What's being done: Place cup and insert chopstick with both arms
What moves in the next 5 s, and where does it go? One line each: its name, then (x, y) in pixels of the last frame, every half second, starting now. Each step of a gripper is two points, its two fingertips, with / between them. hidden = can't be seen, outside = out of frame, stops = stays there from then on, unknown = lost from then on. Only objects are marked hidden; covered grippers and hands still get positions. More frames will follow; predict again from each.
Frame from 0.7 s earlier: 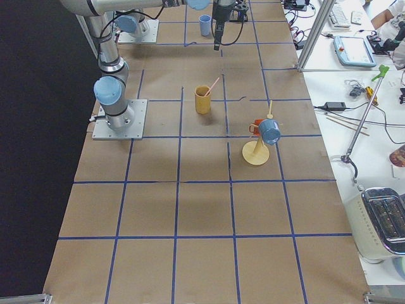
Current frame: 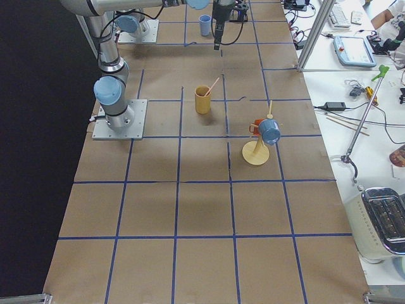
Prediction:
light blue cup: (204, 25) hidden hidden hidden hidden hidden hidden (225, 60) stops
pink chopstick: (209, 91) (209, 91) (209, 91) (209, 91) (209, 91) (209, 91) (209, 89) (210, 82) (211, 65) (214, 53) (218, 44)
black robot gripper: (216, 50)/(216, 46) (219, 61)/(219, 56) (222, 71)/(222, 66) (223, 81)/(223, 76) (222, 82)/(222, 78) (220, 83)/(220, 79) (220, 79)/(220, 76) (222, 69)/(222, 67) (224, 51)/(224, 48) (226, 38)/(226, 35) (230, 30)/(230, 28)

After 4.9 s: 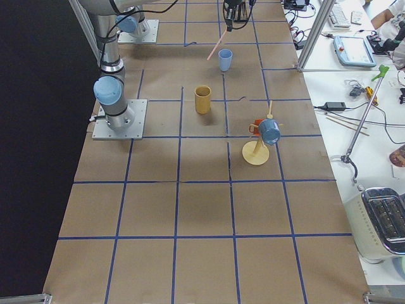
pink chopstick: (217, 45) (223, 39) (228, 34) (228, 40) (228, 46) (226, 50) (227, 51) (230, 52) stops
black robot gripper: (229, 31)/(229, 29) (234, 26)/(234, 24) (238, 21)/(238, 19) (238, 27)/(238, 25) (238, 34)/(238, 31) (236, 37)/(236, 35) (235, 38)/(235, 35) (234, 39)/(234, 35) (234, 40)/(234, 35) (228, 43)/(228, 39) (222, 47)/(222, 43)

